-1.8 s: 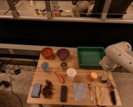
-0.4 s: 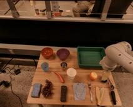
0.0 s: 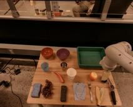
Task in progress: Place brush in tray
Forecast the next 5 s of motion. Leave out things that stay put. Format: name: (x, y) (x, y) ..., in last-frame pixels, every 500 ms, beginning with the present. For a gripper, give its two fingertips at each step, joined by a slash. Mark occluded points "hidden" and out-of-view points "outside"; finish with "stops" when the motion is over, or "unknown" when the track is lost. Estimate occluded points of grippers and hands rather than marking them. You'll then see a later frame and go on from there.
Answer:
robot's right gripper: (104, 78)/(100, 63) (104, 78)/(100, 63) (104, 78)/(100, 63) (104, 78)/(100, 63) (99, 75)/(100, 61) (101, 72)/(108, 59) (104, 78)/(117, 67) (108, 80)/(122, 72) (111, 82)/(124, 75) (110, 82)/(123, 75) (109, 82)/(121, 75)

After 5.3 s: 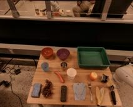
dish brush with black handle: (110, 89) (110, 89) (110, 89) (111, 89) (112, 88) (113, 86) (114, 85) (115, 80) (115, 73) (113, 66) (109, 60)
robot's right gripper: (108, 83)/(120, 76) (107, 84)/(118, 78) (107, 86)/(118, 79) (109, 87)/(116, 82) (112, 84)/(113, 84) (112, 83)/(113, 82) (114, 80)/(115, 79) (116, 73)/(116, 72) (117, 68)/(118, 67) (114, 60)/(114, 60) (109, 55)/(109, 54)

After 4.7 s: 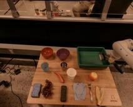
dish brush with black handle: (112, 63) (108, 58) (102, 56) (98, 56) (97, 57) (95, 57) stops
robot's right gripper: (112, 58)/(112, 57) (107, 54)/(108, 53) (102, 52)/(102, 51) (97, 52)/(98, 51) (94, 53)/(94, 52) (93, 53)/(93, 53) (93, 54)/(93, 53) (93, 54)/(93, 53) (93, 54)/(93, 53) (93, 54)/(93, 52) (92, 57)/(94, 49)

